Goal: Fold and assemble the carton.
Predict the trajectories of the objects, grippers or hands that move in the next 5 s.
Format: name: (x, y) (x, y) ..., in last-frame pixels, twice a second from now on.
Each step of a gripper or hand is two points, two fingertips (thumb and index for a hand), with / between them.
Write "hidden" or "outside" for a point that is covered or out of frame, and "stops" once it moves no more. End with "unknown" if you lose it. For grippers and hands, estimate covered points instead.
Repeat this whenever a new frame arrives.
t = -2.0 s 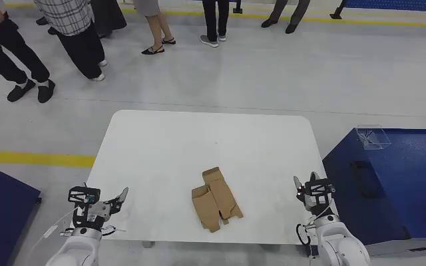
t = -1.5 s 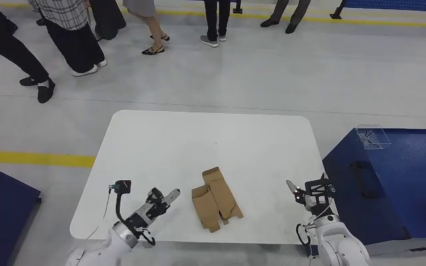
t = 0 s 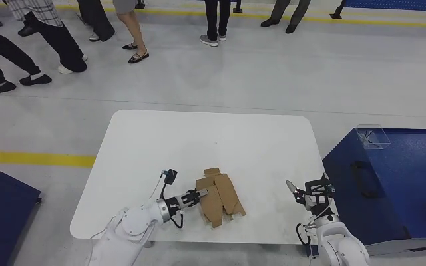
brown cardboard carton: (219, 197) (218, 183) (220, 185) (234, 196) (238, 199) (238, 200) (247, 168) (239, 163) (236, 151) (236, 133) (230, 143)
robot's left gripper: (208, 190)/(209, 190) (205, 176)/(205, 176) (207, 179)/(207, 179) (219, 188)/(219, 188) (223, 190)/(223, 190) (205, 183)/(201, 176) (190, 190)/(181, 175) stops
robot's right gripper: (284, 182)/(323, 175) (284, 182)/(323, 175) (283, 182)/(308, 176) (267, 192)/(265, 198) (251, 187)/(248, 192) (248, 192)/(248, 192) (261, 164)/(260, 164) (260, 152)/(259, 152) (254, 161)/(253, 162) (233, 147)/(233, 147) (247, 142)/(247, 142)

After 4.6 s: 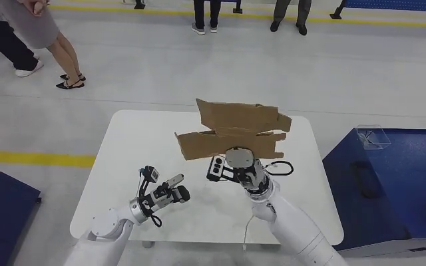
brown cardboard carton: (236, 130) (236, 138) (252, 126) (253, 140) (250, 156) (244, 154) (228, 146) (212, 185) (208, 190) (208, 188) (210, 191)
robot's left gripper: (190, 190)/(181, 175) (190, 190)/(181, 175) (190, 190)/(181, 175) (190, 190)/(181, 175) (190, 190)/(181, 175) (190, 190)/(181, 175) (175, 173)/(165, 161) (179, 182)/(184, 187) (194, 189)/(194, 189) (192, 186)/(192, 186) (192, 186)/(192, 186)
robot's right gripper: (236, 144)/(236, 145) (257, 137)/(256, 137) (263, 136)/(263, 136) (294, 120)/(295, 119) (245, 169)/(246, 169) (272, 141)/(273, 140) (239, 151)/(239, 151) (225, 184)/(225, 184) (223, 186)/(222, 186) (254, 160)/(235, 168) (258, 153)/(233, 176)

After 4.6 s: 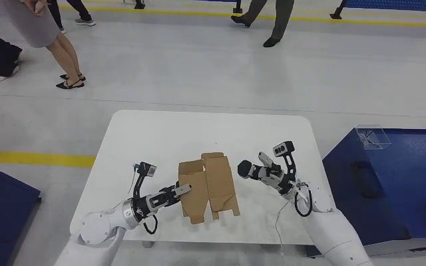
brown cardboard carton: (208, 188) (211, 191) (214, 188) (218, 183) (225, 181) (228, 180) (231, 173) (234, 172) (238, 174) (240, 175) (236, 176)
robot's left gripper: (192, 186)/(192, 186) (193, 187)/(193, 187) (198, 195)/(198, 195) (188, 173)/(185, 167) (206, 200)/(202, 202) (217, 202)/(217, 206) (208, 194)/(207, 194) (184, 166)/(182, 185) (178, 156)/(215, 196) (186, 161)/(223, 196) (193, 160)/(228, 195)
robot's right gripper: (262, 153)/(238, 166) (255, 155)/(230, 179) (235, 161)/(224, 174) (235, 161)/(235, 161) (233, 160)/(232, 160) (229, 162)/(229, 162) (240, 154)/(240, 154) (252, 138)/(252, 138) (240, 148)/(240, 148) (236, 153)/(236, 153) (234, 154)/(234, 155)

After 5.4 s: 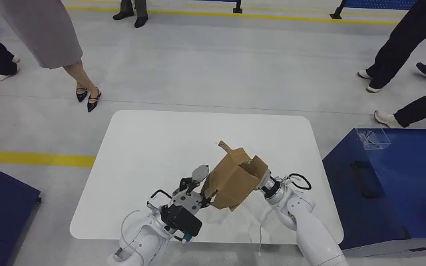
brown cardboard carton: (233, 178) (228, 177) (212, 174) (223, 184) (233, 195) (241, 202) (244, 193) (247, 184) (247, 179) (244, 180) (240, 182)
robot's left gripper: (207, 165)/(224, 181) (218, 175)/(218, 176) (201, 167)/(201, 167) (223, 193)/(223, 193) (227, 199)/(227, 199) (229, 201)/(229, 201) (219, 188)/(218, 186) (205, 178)/(204, 178) (197, 170)/(190, 167) (190, 170)/(177, 171) (200, 176)/(190, 201)
robot's right gripper: (234, 154)/(234, 155) (237, 150)/(225, 166) (298, 129)/(259, 155) (306, 169)/(263, 174) (305, 187)/(256, 195) (261, 191)/(238, 201) (244, 182)/(244, 182) (250, 172)/(250, 172) (258, 162)/(258, 162) (254, 167)/(253, 168) (248, 168)/(247, 168)

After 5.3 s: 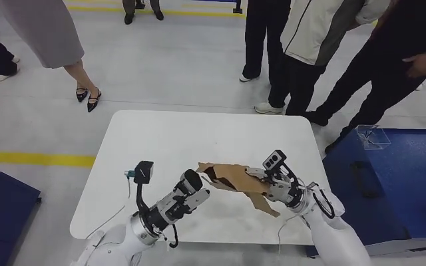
brown cardboard carton: (238, 182) (245, 187) (251, 195) (249, 187) (246, 182) (250, 183) (255, 180) (254, 168) (251, 167) (246, 173) (245, 180)
bystander's hand: (403, 60)/(406, 74) (394, 60)/(397, 73) (390, 60)/(394, 73) (388, 65)/(394, 74) stops
robot's left gripper: (200, 174)/(207, 194) (210, 175)/(211, 184) (225, 188)/(213, 212) (222, 184)/(217, 198) (216, 183)/(221, 192) (212, 181)/(217, 184) (211, 179)/(205, 177) (211, 179)/(205, 177) (203, 165)/(197, 165) (216, 173)/(203, 178) (216, 170)/(208, 180)
robot's right gripper: (244, 169)/(244, 170) (251, 170)/(250, 170) (247, 175)/(246, 175) (253, 169)/(253, 170) (253, 171)/(253, 171) (264, 170)/(263, 170) (264, 168)/(264, 168) (263, 158)/(263, 159) (242, 166)/(242, 166) stops

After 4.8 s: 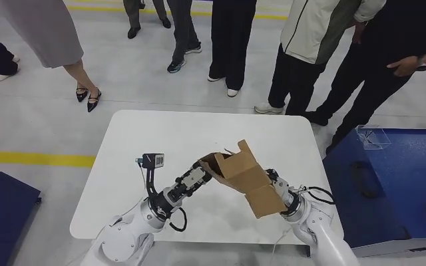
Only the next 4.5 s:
brown cardboard carton: (243, 177) (247, 184) (243, 189) (242, 181) (242, 175) (242, 174) (244, 182) (246, 188) (245, 187) (243, 186)
robot's left gripper: (209, 165)/(201, 171) (221, 176)/(210, 188) (227, 181)/(221, 190) (225, 178)/(222, 182) (221, 177)/(218, 181) (200, 168)/(202, 183) (178, 158)/(211, 186) (183, 160)/(209, 180) (183, 159)/(209, 181) (186, 162)/(209, 183)

